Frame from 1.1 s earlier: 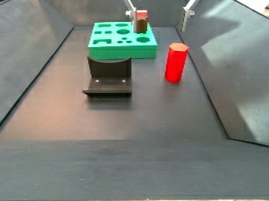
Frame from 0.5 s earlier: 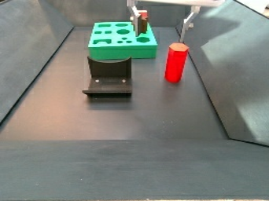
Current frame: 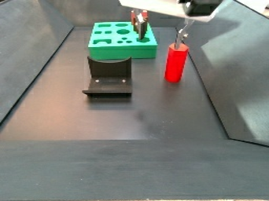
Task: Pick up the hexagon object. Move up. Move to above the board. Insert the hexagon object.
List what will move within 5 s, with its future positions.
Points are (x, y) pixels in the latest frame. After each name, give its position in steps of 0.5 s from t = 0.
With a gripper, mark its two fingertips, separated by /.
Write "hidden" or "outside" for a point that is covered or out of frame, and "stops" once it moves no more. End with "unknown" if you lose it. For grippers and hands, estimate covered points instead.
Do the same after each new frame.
red hexagonal prism: (177, 63) (177, 63) (177, 64) (178, 64) (178, 60) (179, 57) (182, 45) (187, 29) (192, 13) (197, 2) hidden
gripper: (143, 39)/(174, 48) (154, 46)/(182, 55) (165, 53)/(189, 64) (173, 61)/(184, 66) (174, 59)/(185, 64) (173, 58)/(184, 62) (176, 42)/(188, 47) (182, 26)/(195, 30) (188, 3)/(203, 6) outside outside

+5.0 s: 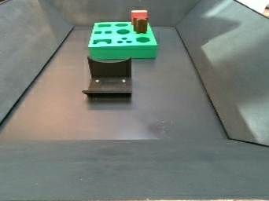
red hexagonal prism: hidden hidden hidden hidden hidden (145, 5) (144, 11) (144, 18) (144, 24) (143, 27) (143, 31)
gripper: outside outside outside outside outside outside (137, 7)/(148, 7) (137, 13)/(148, 12) (138, 22)/(148, 22) (137, 24)/(148, 23) (136, 28)/(146, 28)

